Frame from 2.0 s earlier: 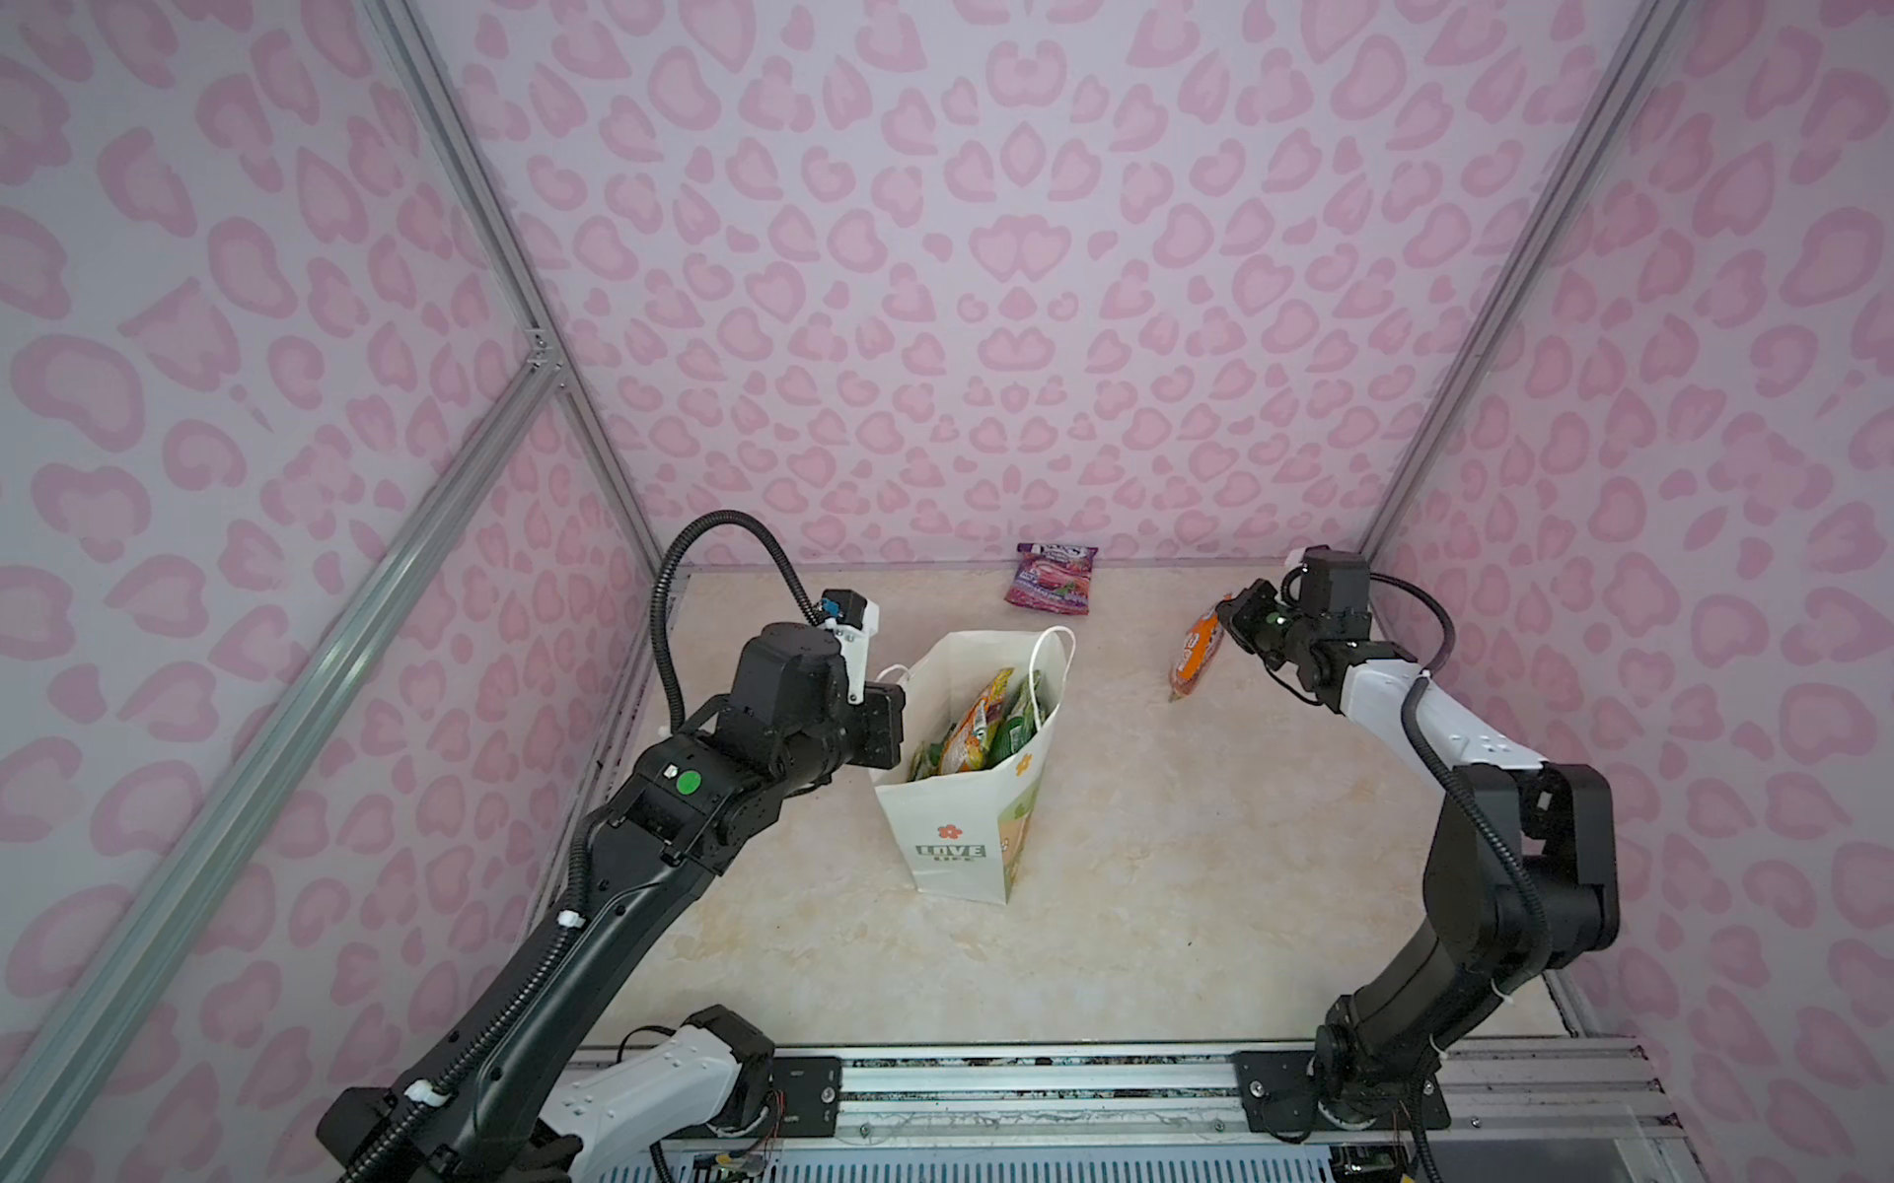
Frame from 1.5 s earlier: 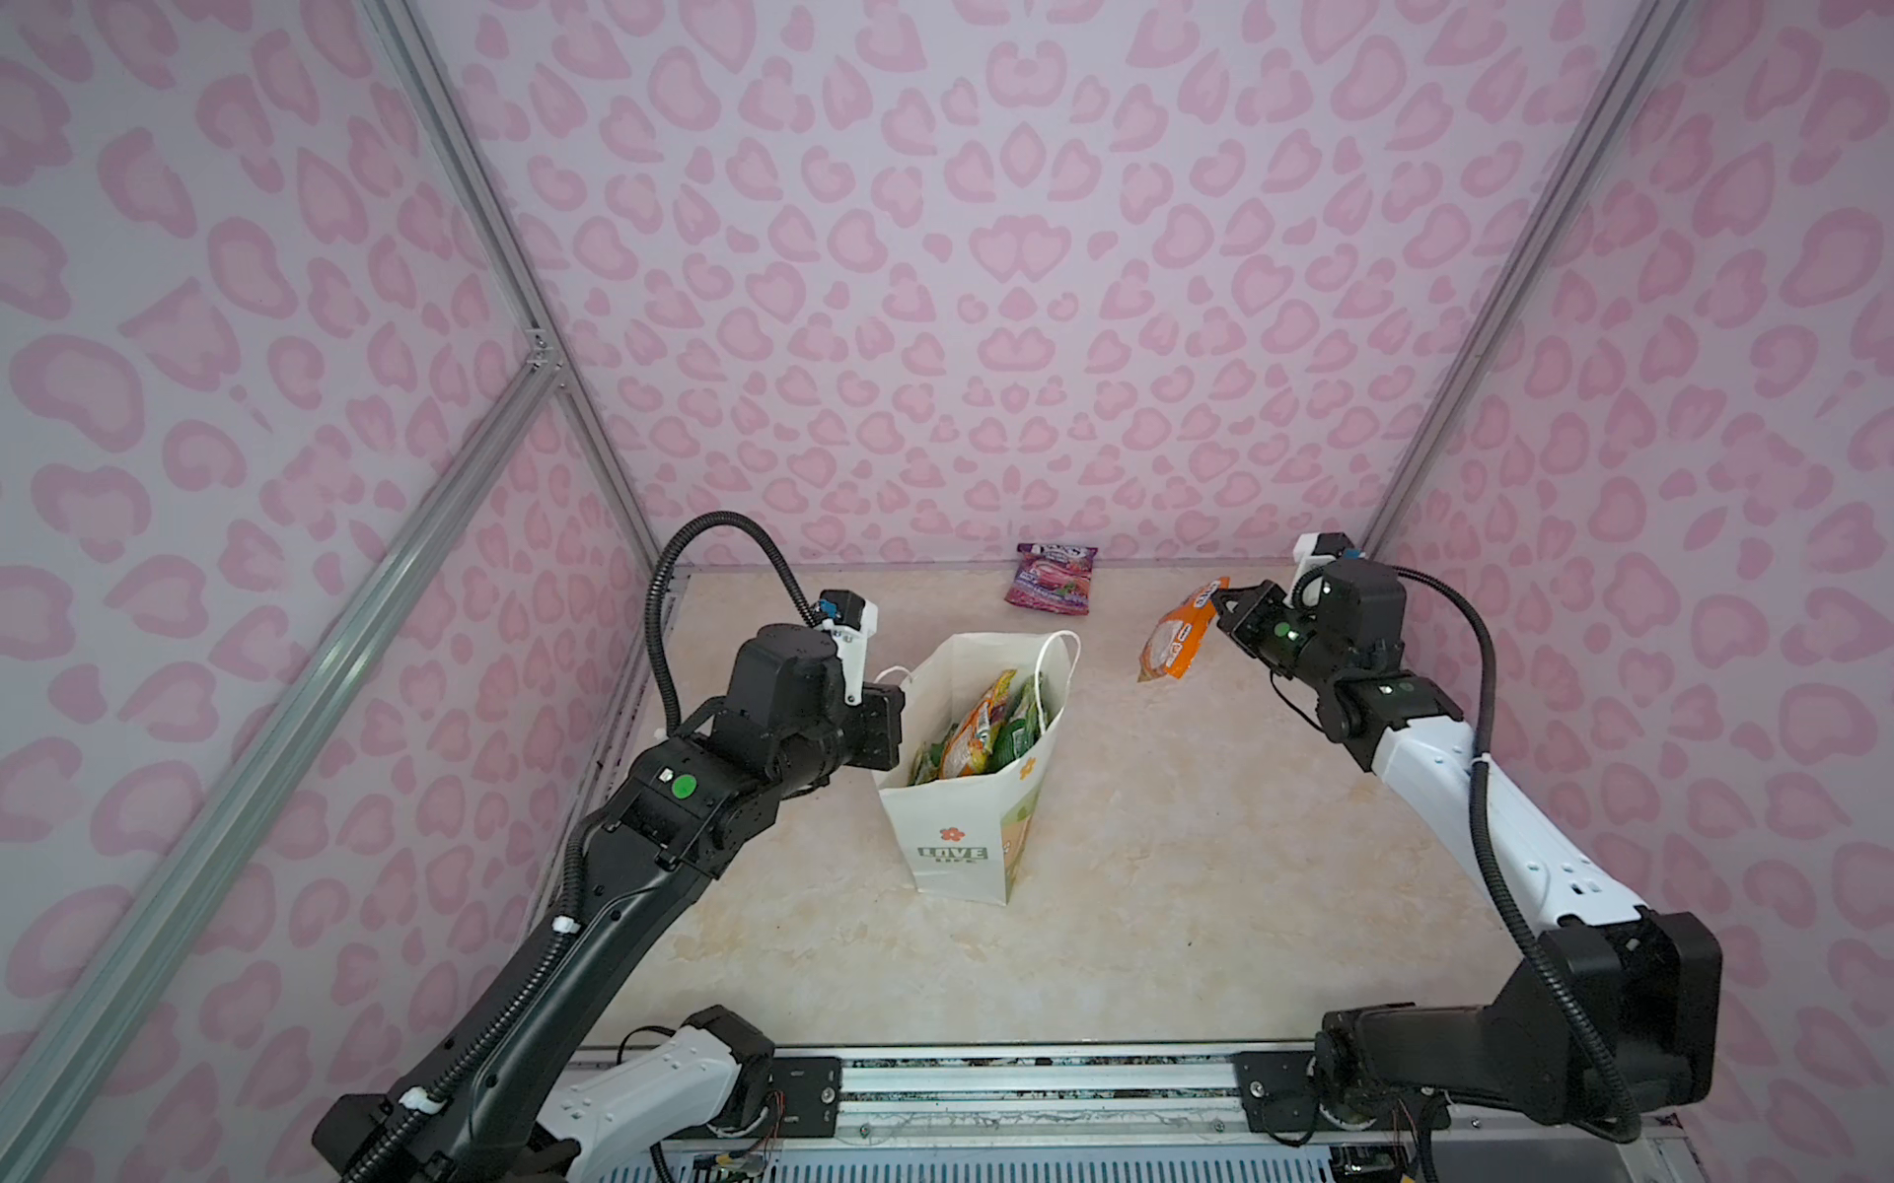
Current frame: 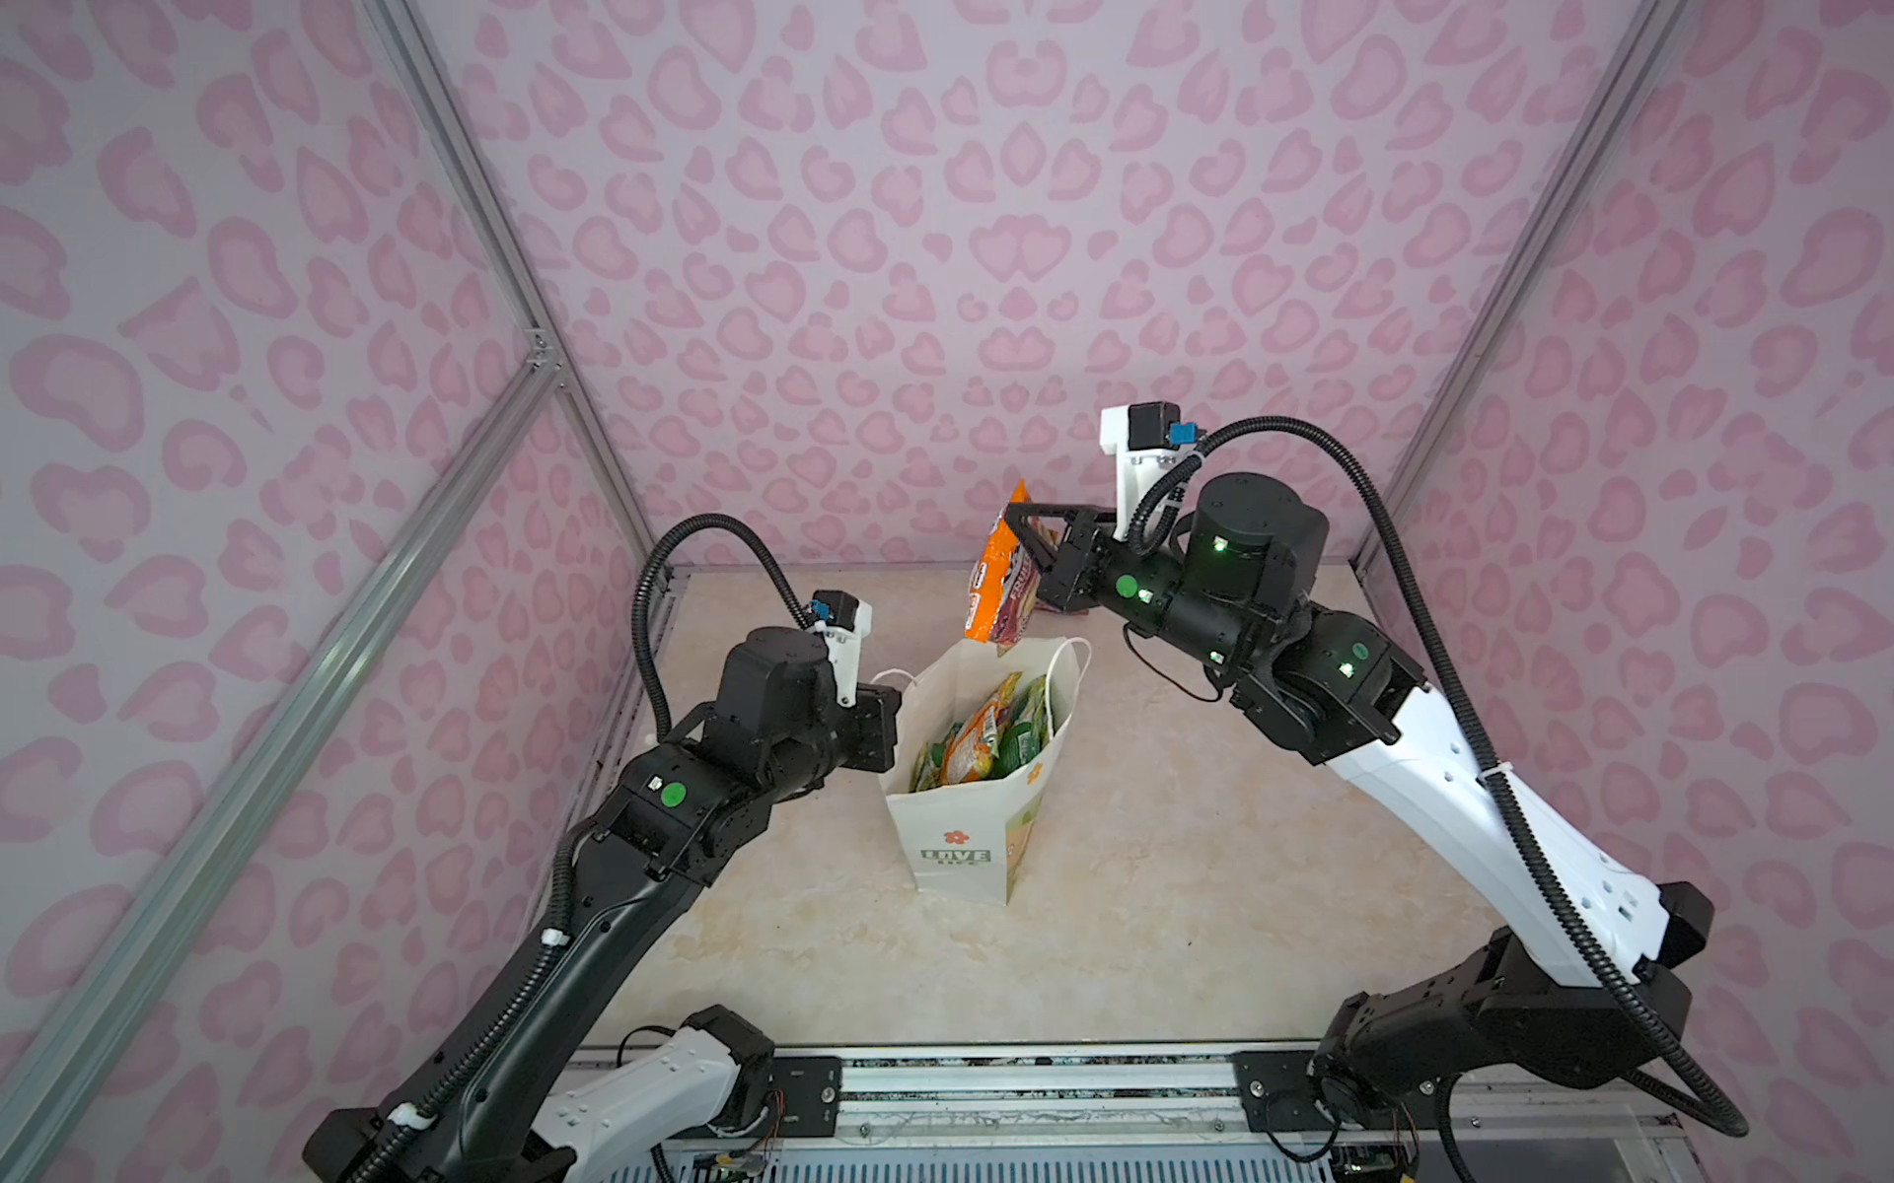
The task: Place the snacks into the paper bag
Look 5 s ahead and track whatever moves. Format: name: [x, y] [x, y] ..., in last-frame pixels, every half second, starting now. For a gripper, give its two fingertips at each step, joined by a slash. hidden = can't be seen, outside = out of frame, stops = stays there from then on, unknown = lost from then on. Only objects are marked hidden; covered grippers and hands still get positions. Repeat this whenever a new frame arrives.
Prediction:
orange snack packet: [1003, 574] [980, 669] [964, 720] [956, 736] [957, 735] [952, 737] [946, 738] [937, 747] [926, 752] stops
robot's left gripper: [898, 697]/[901, 698] [898, 697]/[901, 698] [899, 698]/[902, 698] [900, 697]/[902, 698] [900, 698]/[903, 698] [900, 698]/[903, 698] [884, 694]/[887, 694] [879, 693]/[882, 693] [857, 693]/[860, 693] stops
robot's right gripper: [1009, 510]/[1011, 510] [981, 621]/[983, 621] [959, 674]/[960, 674] [979, 682]/[981, 682] [982, 683]/[992, 684] [983, 646]/[1035, 638] [1046, 595]/[1116, 592] [1140, 544]/[1207, 563] [1108, 586]/[1157, 611] [1072, 585]/[1108, 611] [1060, 582]/[1088, 608]

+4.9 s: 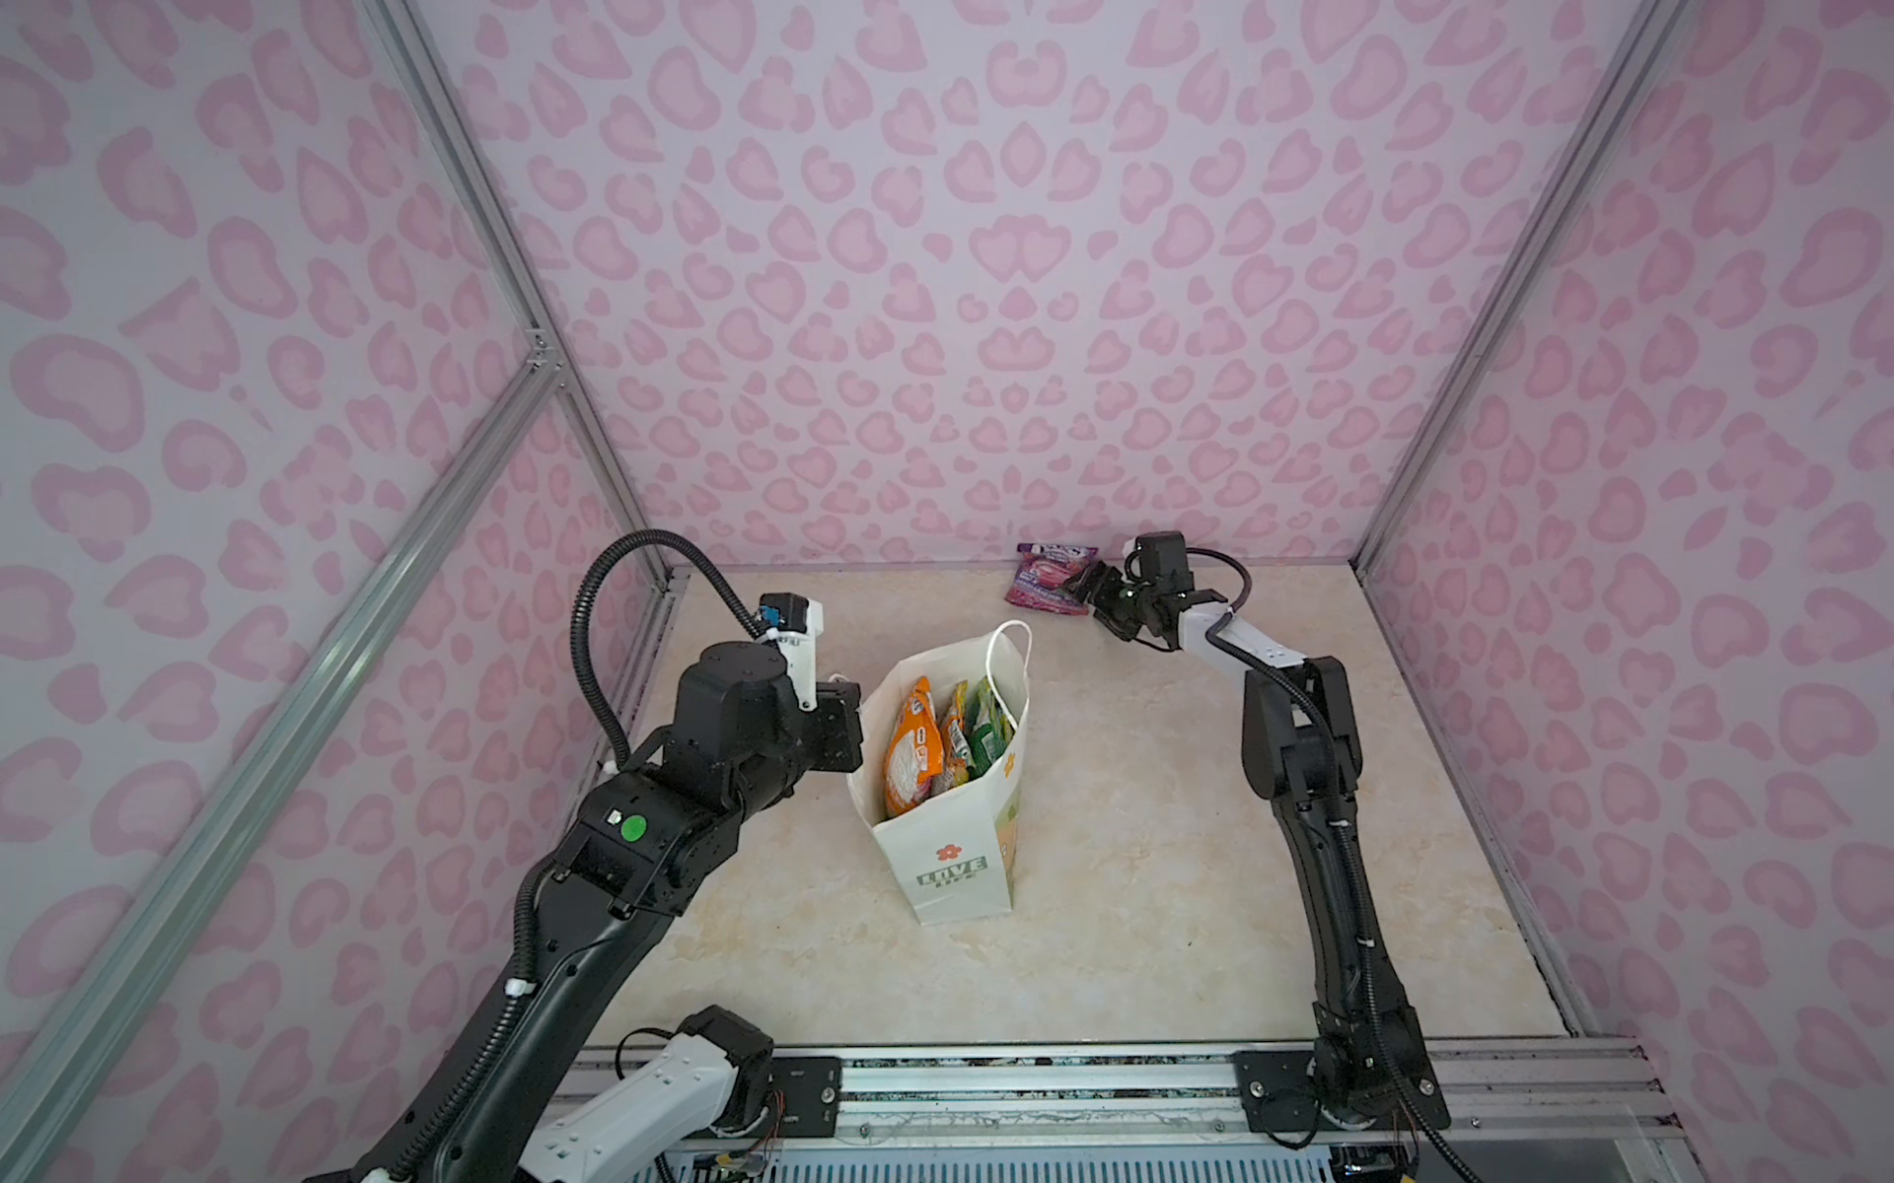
purple snack packet: [1051, 577] [1051, 577] [1056, 582] [1068, 591] [1098, 606] [1115, 573] [1020, 551] [955, 591] [952, 653] [950, 716] [929, 739]
robot's right gripper: [1062, 585]/[1092, 611] [1057, 583]/[1078, 603] [1070, 601]/[1075, 605] [1080, 600]/[1082, 602] [1108, 597]/[1109, 598] [1140, 573]/[1142, 575] [1036, 525]/[1039, 524] [940, 611]/[943, 610] [961, 686]/[963, 686] [965, 701]/[968, 700] [948, 754]/[959, 751]

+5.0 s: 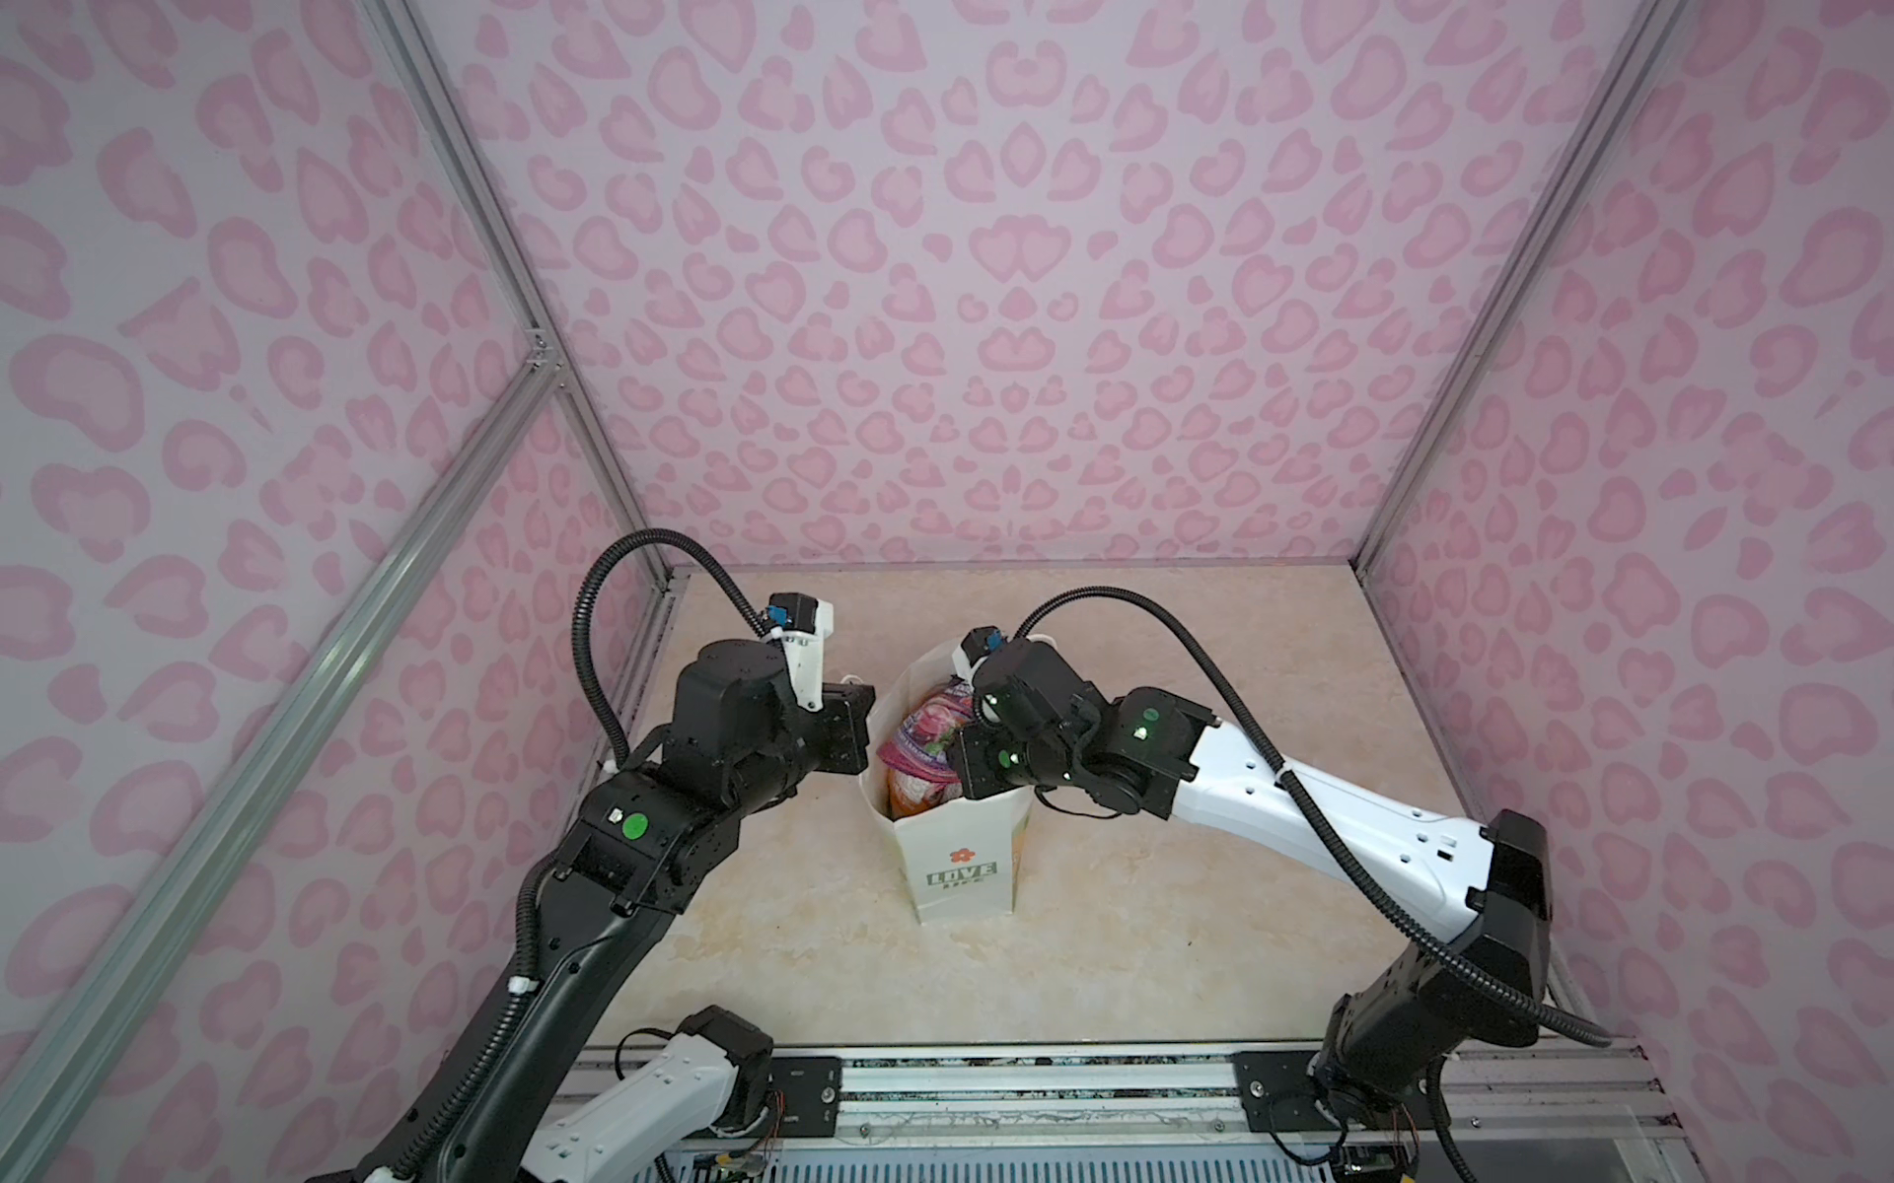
purple snack packet: [929, 739] [926, 742] [926, 750] [935, 750] [945, 746] [952, 744] [959, 741] [969, 737] [980, 732] [991, 728] [1059, 680]
white paper bag: [950, 778] [950, 778] [951, 779] [957, 779] [961, 778] [959, 778] [957, 778] [963, 779] [974, 780] [985, 781] [1059, 731]
robot's left gripper: [869, 691]/[872, 691] [871, 691]/[873, 691] [870, 691]/[873, 691] [872, 690]/[875, 690] [873, 687]/[876, 687] [874, 688]/[877, 688] [877, 688]/[880, 688] [878, 688]/[881, 688] [926, 708]/[933, 708] [974, 670]/[978, 669] [1032, 612]/[1036, 611]
robot's right gripper: [948, 754]/[959, 751] [935, 694]/[950, 689] [944, 697]/[946, 696] [950, 742]/[981, 736] [901, 690]/[962, 675] [1013, 668]/[1097, 652] [967, 665]/[1041, 658] [932, 627]/[991, 628] [953, 628]/[998, 625] [1012, 608]/[1044, 608] [1098, 579]/[1126, 586]

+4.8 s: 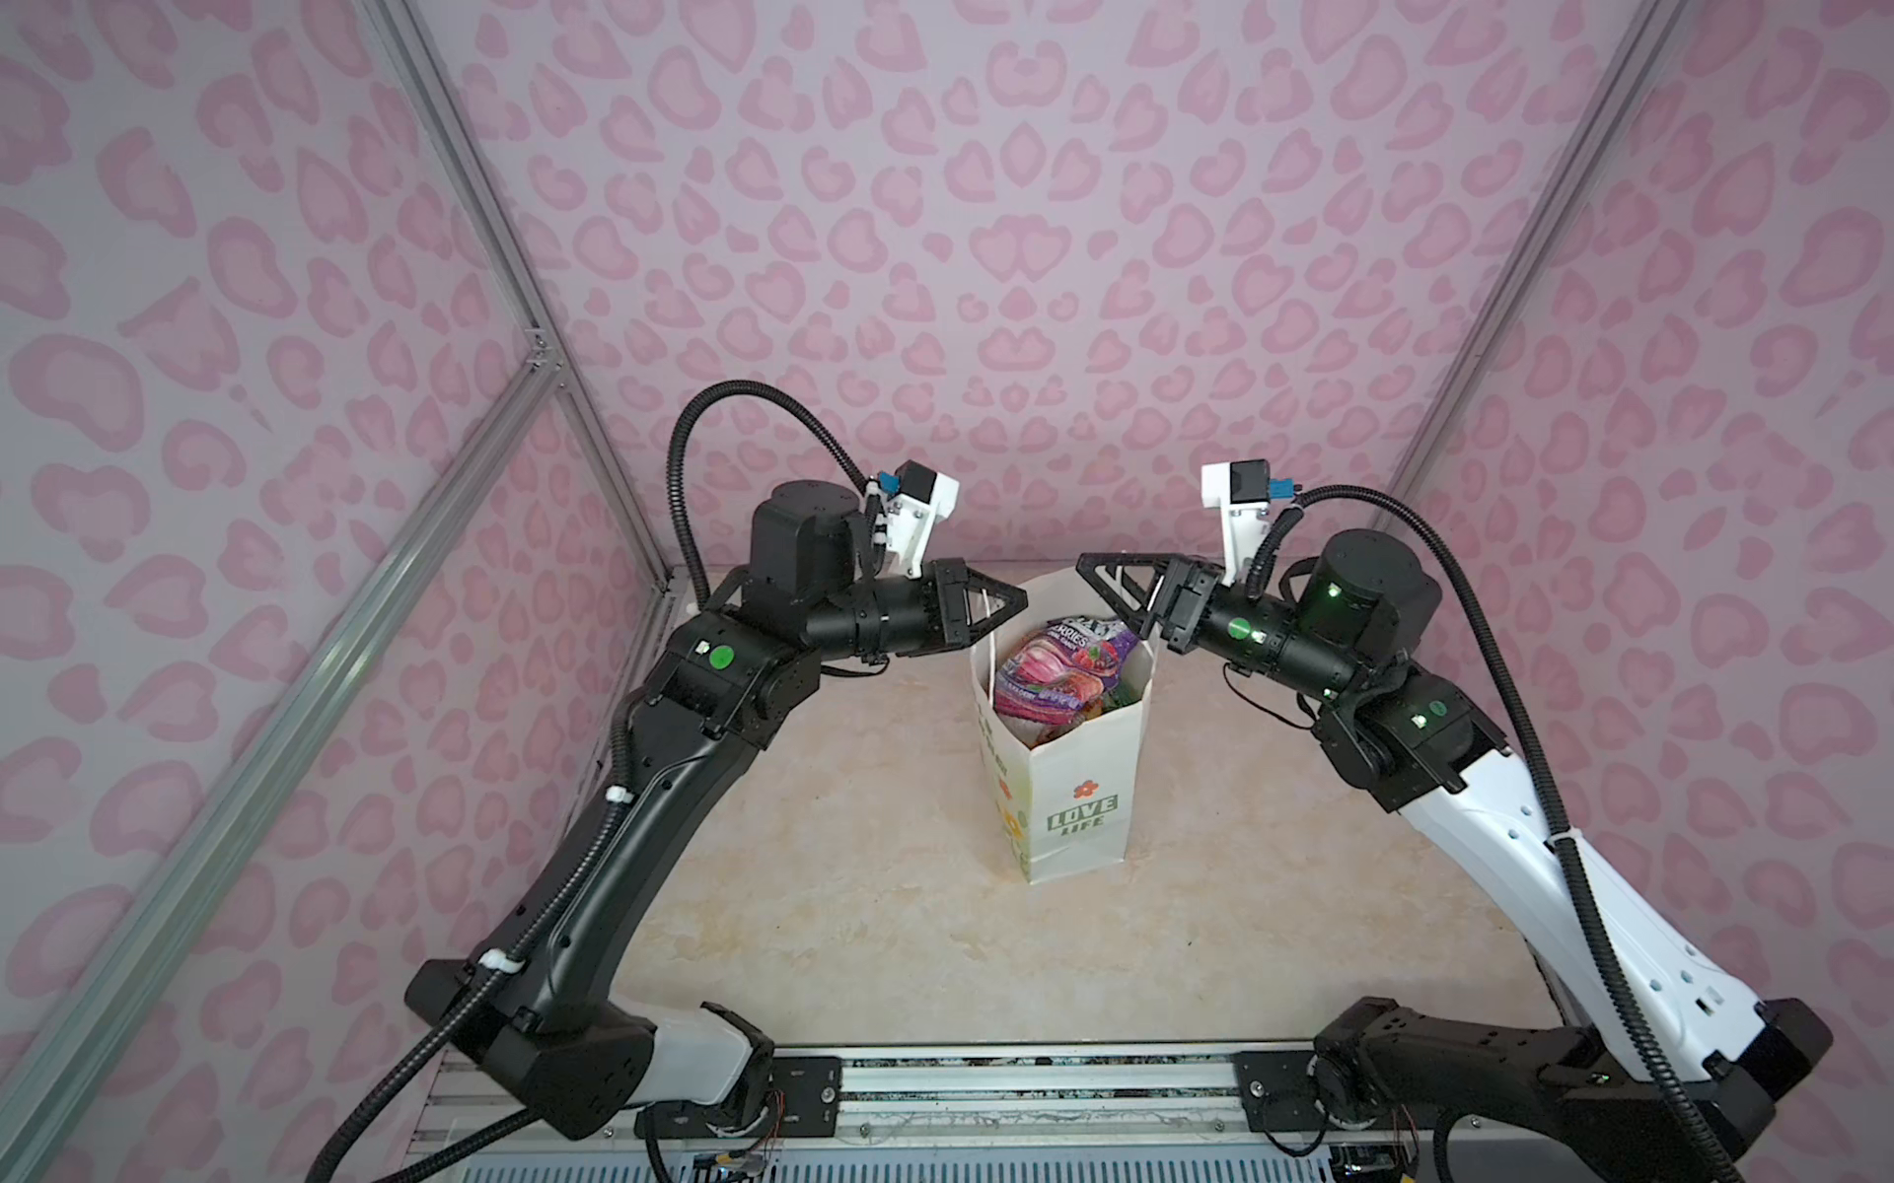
purple snack packet: [1062, 671] [1051, 698] stops
white paper bag: [1065, 725] [1045, 745] stops
robot's left gripper: [1022, 600]/[1027, 599] [1036, 631]/[1039, 630] [1011, 639]/[1049, 626] [988, 646]/[1044, 628] [914, 637]/[986, 626] [757, 691]/[843, 668] [696, 769]/[772, 725] [668, 785]/[740, 750] [690, 753]/[765, 728] [698, 733]/[772, 713] [705, 736]/[778, 718]
robot's right gripper: [1080, 561]/[1107, 562] [1114, 606]/[1145, 615] [1111, 608]/[1144, 617] [1117, 606]/[1150, 617] [1127, 612]/[1164, 622] [1202, 651]/[1264, 657] [1274, 718]/[1357, 744] [1310, 739]/[1388, 775] [1284, 737]/[1363, 760] [1249, 715]/[1326, 723] [1242, 713]/[1318, 719]

